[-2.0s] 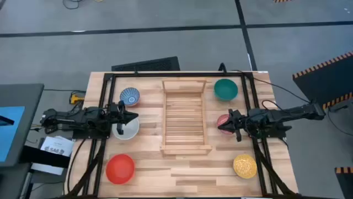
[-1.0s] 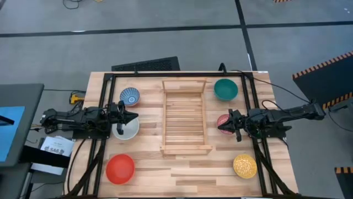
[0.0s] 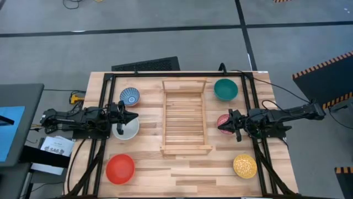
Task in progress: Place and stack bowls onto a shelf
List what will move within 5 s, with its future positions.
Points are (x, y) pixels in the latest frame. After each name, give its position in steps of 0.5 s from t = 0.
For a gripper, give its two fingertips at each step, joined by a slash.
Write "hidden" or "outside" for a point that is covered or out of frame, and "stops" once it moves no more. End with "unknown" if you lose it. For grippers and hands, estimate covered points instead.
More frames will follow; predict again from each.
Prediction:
robot's left gripper: (139, 116)/(139, 116) (139, 116)/(139, 116) (139, 116)/(139, 116) (139, 116)/(139, 116) (139, 116)/(139, 116) (139, 116)/(139, 116) (130, 99)/(130, 99) (137, 92)/(139, 94) (133, 95)/(140, 99) (133, 98)/(140, 102) (144, 87)/(150, 90)

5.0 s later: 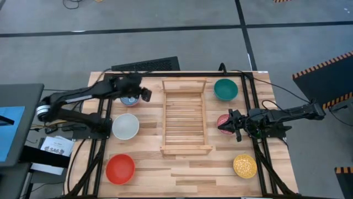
yellow patterned bowl: (245, 166) (245, 166) (245, 166) (245, 166) (245, 166) (245, 166) (245, 167) (245, 170) (227, 149) (194, 115) (185, 103)
robot's left gripper: (144, 87)/(150, 90) (150, 82)/(156, 86) (151, 83)/(156, 87) (151, 84)/(156, 89) (152, 85)/(156, 90) stops
robot's right gripper: (218, 128)/(218, 127) (227, 111)/(226, 111) (225, 105)/(224, 103) (236, 139)/(239, 138) (244, 153)/(248, 150) (244, 157)/(248, 153) (245, 161)/(248, 156) (247, 161)/(248, 160) (231, 148)/(231, 147) (196, 110)/(196, 110) (192, 102)/(193, 102)

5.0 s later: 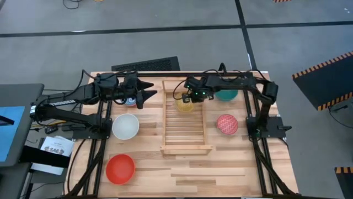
robot's left gripper: (154, 84)/(157, 90) (154, 85)/(157, 91) (154, 85)/(157, 91) (154, 85)/(157, 91) (154, 87)/(157, 94) (158, 102)/(159, 109) (155, 100)/(156, 107) (142, 89)/(148, 94) (132, 98)/(139, 102) (132, 101)/(138, 105) (134, 102)/(139, 106)
robot's right gripper: (192, 102)/(193, 102) (190, 103)/(190, 103) (187, 103)/(191, 103) (190, 95)/(193, 94) (204, 108)/(207, 105) (202, 111)/(203, 109) stops

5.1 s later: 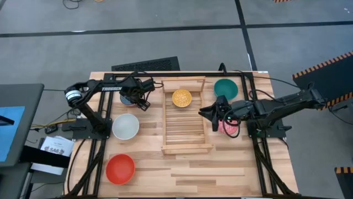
blue striped bowl: (129, 97) (127, 96) (126, 94) hidden hidden hidden hidden hidden hidden hidden (180, 97)
robot's left gripper: (134, 101)/(138, 104) (136, 102)/(136, 103) (135, 100)/(135, 100) (147, 115)/(147, 115) (170, 110)/(170, 110) (182, 106)/(182, 106) (184, 104)/(184, 104) (182, 105)/(182, 105) (182, 106)/(182, 107) (183, 102)/(183, 107) (182, 100)/(183, 105)
robot's right gripper: (199, 113)/(200, 110) (195, 115)/(197, 112) (196, 108)/(197, 106) (199, 95)/(200, 93) (209, 83)/(209, 80) (213, 90)/(213, 86) (210, 94)/(210, 91) stops

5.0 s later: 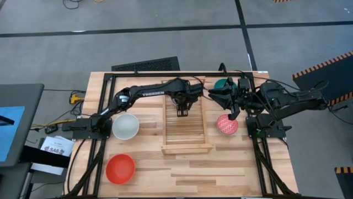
robot's left gripper: (182, 100)/(183, 105) (197, 98)/(197, 99) (199, 100)/(199, 100) (190, 103)/(190, 103) (189, 100)/(189, 100) (188, 103)/(188, 103) (191, 102)/(191, 102) (188, 102)/(188, 102) (189, 103)/(189, 103) (190, 103)/(190, 103) (175, 95)/(175, 95)

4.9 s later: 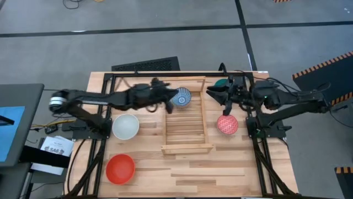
pink patterned bowl: (227, 124) (227, 124) (227, 124) (227, 124) (227, 124) (227, 124) (225, 124) (223, 122) (213, 115) (200, 107) (186, 98)
robot's left gripper: (179, 91)/(179, 91) (161, 102)/(161, 102) (162, 102)/(162, 102) (161, 101)/(161, 101) (162, 102)/(162, 102) (162, 103)/(162, 103) (162, 103)/(162, 103) (152, 96)/(152, 96) stops
robot's right gripper: (207, 91)/(208, 88) (223, 100)/(226, 98) (234, 122)/(239, 121) (237, 125)/(243, 125) (235, 127)/(241, 127) (234, 126)/(240, 127) (235, 127)/(236, 127) (234, 124)/(235, 124) (220, 117)/(221, 117) (196, 97)/(196, 97) (189, 94)/(189, 94)

